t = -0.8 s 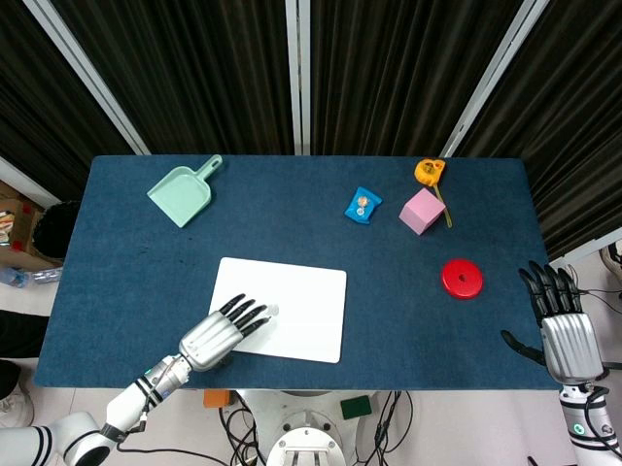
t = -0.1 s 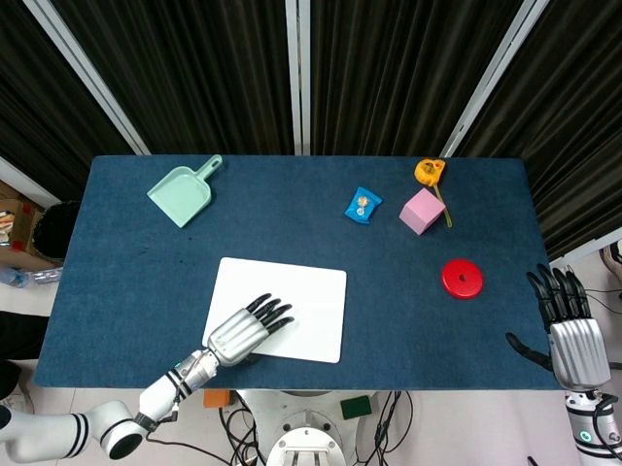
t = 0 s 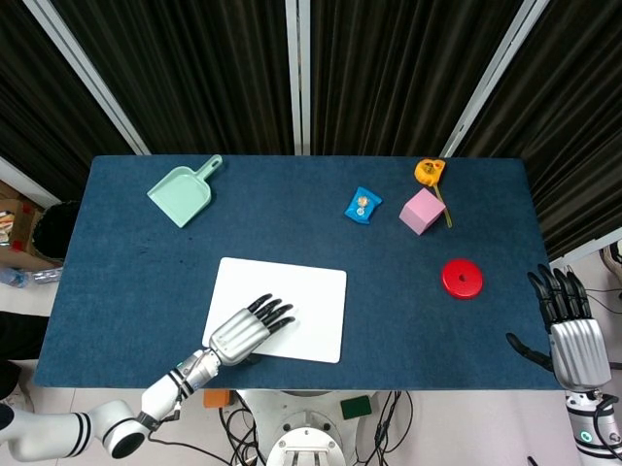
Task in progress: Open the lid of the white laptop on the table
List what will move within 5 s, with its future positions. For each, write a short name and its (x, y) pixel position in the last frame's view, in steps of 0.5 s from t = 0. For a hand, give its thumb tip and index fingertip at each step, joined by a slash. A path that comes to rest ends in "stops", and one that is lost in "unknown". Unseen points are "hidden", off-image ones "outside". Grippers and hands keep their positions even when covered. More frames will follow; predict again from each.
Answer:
white laptop: (276, 310) (277, 305) (277, 298) (279, 285) (280, 277) (280, 275) (280, 273) (283, 266) (286, 257) (288, 251) (290, 242)
left robot hand: (261, 356)/(294, 318) (264, 350)/(293, 310) (267, 342)/(291, 301) (267, 321)/(282, 281) (268, 307)/(278, 268) (268, 303)/(277, 264) (269, 299)/(278, 260) (274, 288)/(284, 246) (281, 266)/(293, 220) (287, 231)/(296, 181) (282, 200)/(286, 148)
right robot hand: (506, 334)/(529, 273) (503, 333)/(523, 272) (495, 334)/(511, 272) (461, 339)/(453, 292) (407, 353)/(379, 322) (367, 356)/(337, 330) (343, 347)/(314, 322) (328, 338)/(300, 314) (323, 331)/(296, 307) (323, 321)/(298, 295) (325, 313)/(301, 286)

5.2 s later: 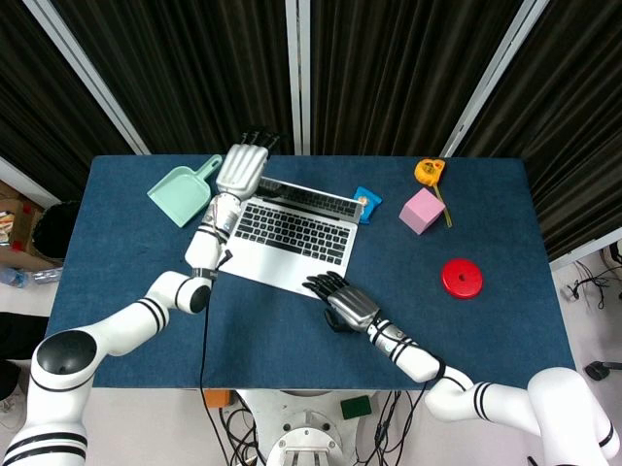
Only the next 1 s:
white laptop: (291, 237) (294, 224) (294, 218)
left robot hand: (278, 189)/(279, 137) (271, 160)/(269, 108) (260, 150)/(257, 99)

